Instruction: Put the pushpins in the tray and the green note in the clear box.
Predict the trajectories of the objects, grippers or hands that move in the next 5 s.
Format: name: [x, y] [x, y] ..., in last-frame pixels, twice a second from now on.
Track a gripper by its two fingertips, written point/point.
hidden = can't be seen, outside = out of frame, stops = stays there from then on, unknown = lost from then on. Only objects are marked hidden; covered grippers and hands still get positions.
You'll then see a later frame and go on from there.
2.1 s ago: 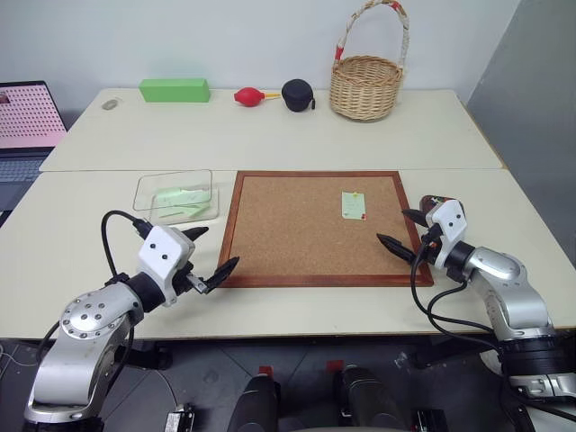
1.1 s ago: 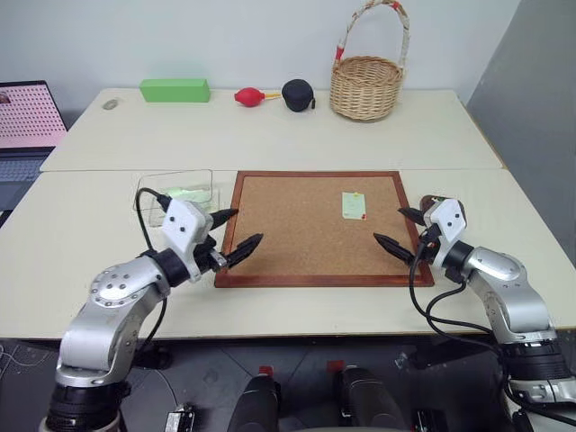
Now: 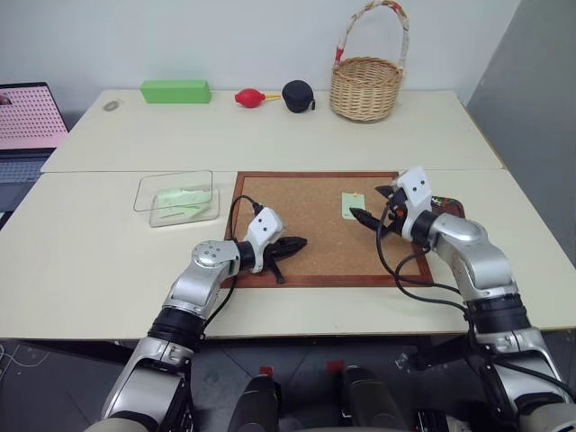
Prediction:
yellow pushpin: [356, 193] [356, 193] hidden hidden hidden hidden hidden [439, 211] hidden [437, 211] [437, 211]
right gripper: [349, 208]/[374, 188] [340, 195]/[364, 183] [344, 194]/[359, 187] [348, 192]/[355, 189] [367, 181]/[370, 179] [427, 190]/[431, 188] [433, 202]/[440, 199] [428, 186]/[451, 179] [385, 202]/[408, 189] [354, 217]/[369, 207] [352, 213]/[357, 210]

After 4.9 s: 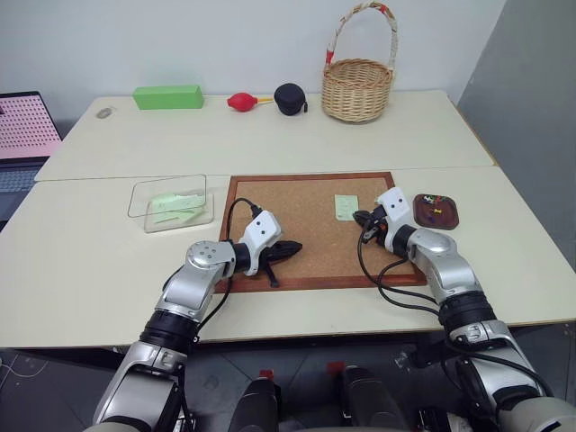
green paper note: [347, 208] [347, 208] [347, 208] [347, 208] [347, 208] [347, 208] [347, 208] [347, 208] [348, 204] [348, 192] [348, 191]
left gripper: [301, 244]/[302, 247] [301, 244]/[301, 247] [301, 244]/[302, 247] [301, 244]/[302, 247] [301, 244]/[302, 247] [301, 244]/[302, 246] [301, 243]/[302, 246] [301, 243]/[301, 246] [300, 244]/[301, 247] [299, 243]/[300, 246] [296, 233]/[300, 239]
right gripper: [353, 215]/[357, 212] [351, 204]/[354, 203] [400, 187]/[403, 185] [436, 213]/[440, 211] [430, 215]/[445, 203] [396, 215]/[416, 199] [355, 216]/[374, 200] [331, 214]/[345, 204] [332, 209]/[336, 207] [333, 196]/[336, 193] [334, 198]/[337, 195]

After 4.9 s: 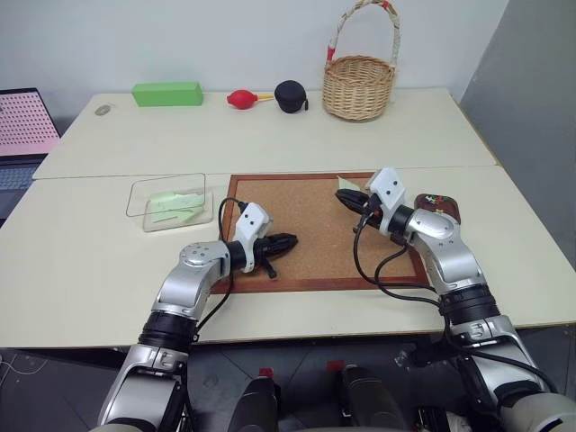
green paper note: [349, 187] [346, 204] [337, 211] [336, 209] [334, 209] [333, 206] [327, 210] [325, 213] [323, 210] stops
left gripper: [296, 236]/[298, 240] [296, 220]/[311, 236] [311, 212]/[330, 225] [323, 209]/[345, 212] [331, 206]/[340, 207] [334, 206]/[337, 208] [329, 206]/[331, 209] [328, 210]/[330, 212] [326, 208]/[328, 210] stops
right gripper: [335, 193]/[337, 191] [333, 214]/[335, 211] [326, 226]/[327, 223] [324, 226]/[325, 223] [321, 227]/[322, 224] [320, 227]/[321, 223] [326, 214]/[328, 209] [407, 204]/[411, 199] [434, 210]/[438, 206] [437, 213]/[441, 209] [440, 214]/[446, 207]

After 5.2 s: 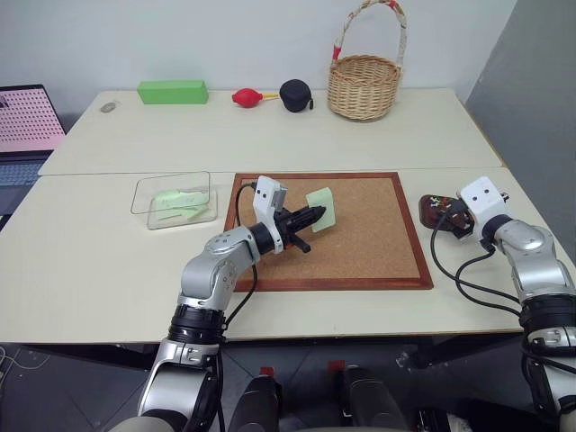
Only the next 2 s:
green paper note: [321, 210] [298, 185] [185, 163] [167, 178] [176, 199]
left gripper: [324, 207]/[326, 209] [299, 182]/[301, 185] [189, 162]/[192, 165] [170, 178]/[179, 180] [164, 180]/[200, 179]
right gripper: [441, 214]/[448, 206] [388, 198]/[414, 166] [328, 228]/[341, 189] [317, 235]/[329, 194] [319, 232]/[331, 192]

